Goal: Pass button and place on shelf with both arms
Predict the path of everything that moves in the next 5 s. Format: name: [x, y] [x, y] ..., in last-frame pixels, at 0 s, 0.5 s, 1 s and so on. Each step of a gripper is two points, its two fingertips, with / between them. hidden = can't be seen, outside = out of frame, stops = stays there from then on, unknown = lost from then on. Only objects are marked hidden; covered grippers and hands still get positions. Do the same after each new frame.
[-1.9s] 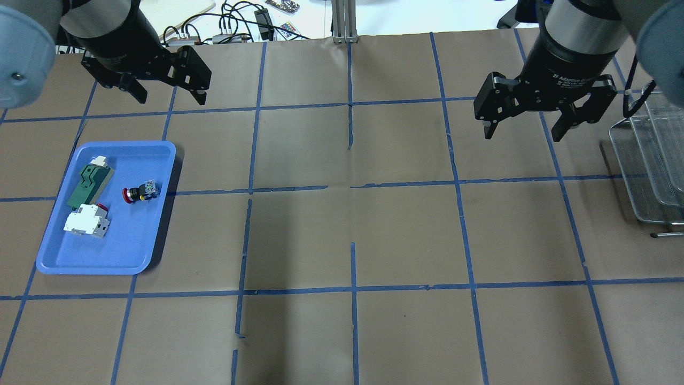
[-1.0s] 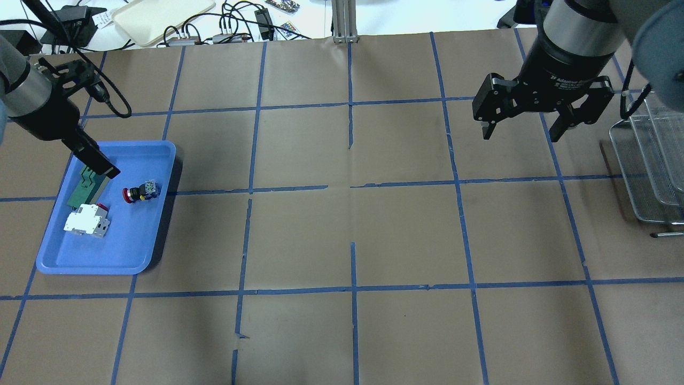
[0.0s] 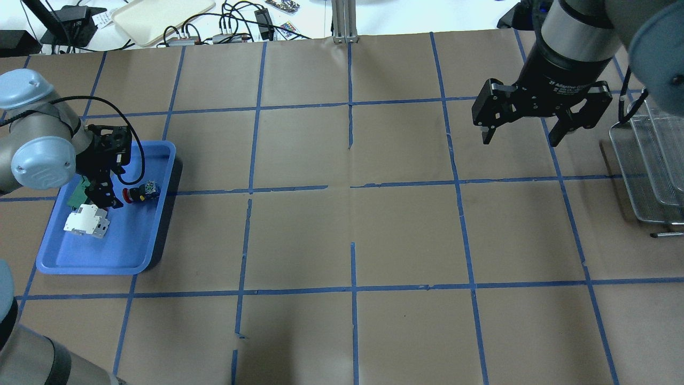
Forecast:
red push button: [140, 192] [140, 192] [140, 192] [136, 187] [160, 165] [224, 148] [276, 141] [312, 137] [329, 138] [337, 138] [337, 138]
robot's left gripper: [125, 177]/[123, 207] [133, 181]/[130, 211] [137, 185]/[136, 212] [134, 185]/[133, 199] [154, 163]/[151, 178] [219, 146]/[216, 162] [271, 134]/[268, 152] [307, 135]/[306, 155] [319, 136]/[319, 157] stops
robot's right gripper: [489, 141]/[550, 143] [493, 140]/[554, 143] [489, 140]/[548, 151] [488, 140]/[547, 151] [468, 125]/[521, 146] [456, 97]/[493, 133] [462, 74]/[482, 123] [457, 54]/[462, 109] [451, 68]/[452, 121] [444, 73]/[443, 123] [418, 91]/[421, 136]

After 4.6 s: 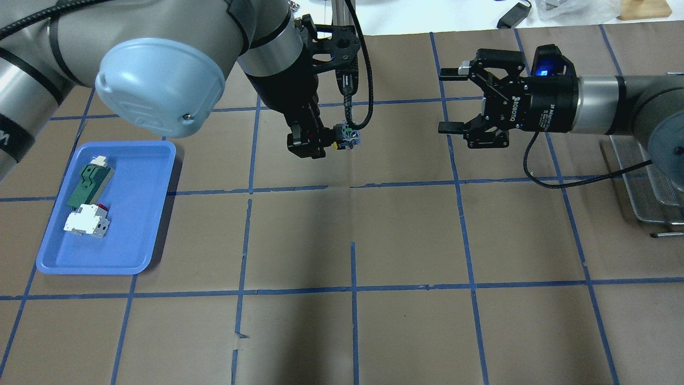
red push button: [337, 138] [337, 138] [338, 137] [338, 136] [337, 135] [337, 137] [339, 140] [343, 142] [343, 143] [342, 146] [341, 151]
robot's right gripper: [438, 78]/[438, 126] [411, 96]/[415, 141] [388, 111]/[395, 154] [372, 123]/[382, 163] [364, 123]/[373, 164] [360, 113]/[366, 152] [355, 116]/[361, 155] [351, 123]/[358, 162] [340, 134]/[347, 169] stops

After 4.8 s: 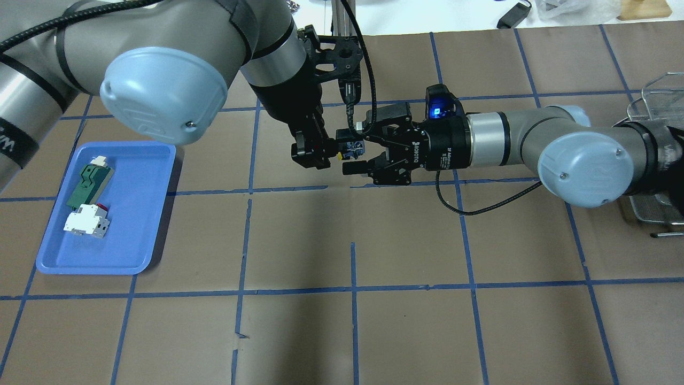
red push button: [341, 150] [341, 154] [341, 154] [345, 152] [351, 148] [392, 140] [494, 126] [597, 112] [663, 106] hidden hidden
robot's left gripper: [325, 147]/[325, 167] [324, 150]/[325, 170] [324, 150]/[325, 170] [324, 150]/[325, 170] [320, 134]/[320, 178] [308, 130]/[309, 175] [257, 122]/[262, 163] [219, 116]/[229, 154] [177, 138]/[189, 174] [156, 147]/[188, 173] [147, 123]/[194, 136]
robot's right gripper: [338, 137]/[344, 168] [337, 143]/[342, 167] [336, 150]/[340, 165] [336, 150]/[340, 165] [338, 148]/[342, 163] [378, 139]/[381, 154] [467, 120]/[474, 133] [596, 110]/[609, 119] [678, 100]/outside outside outside

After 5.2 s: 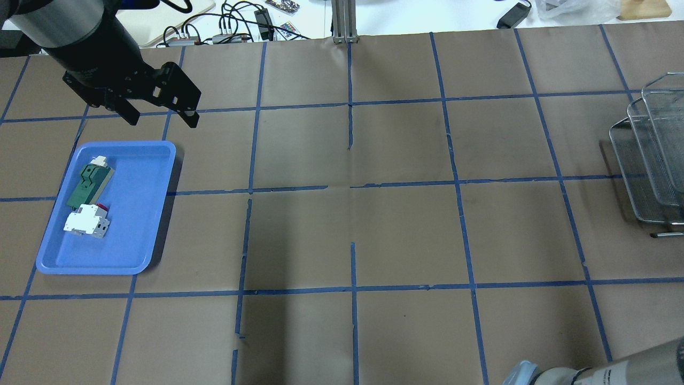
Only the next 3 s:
robot's left gripper: [144, 122]/[197, 125] [139, 125]/[196, 111] [140, 132]/[197, 115] [138, 131]/[195, 115] [132, 131]/[190, 120] stops
robot's right gripper: outside outside outside outside [609, 119]/[672, 123] [507, 160]/[570, 166] [484, 170]/[547, 177]

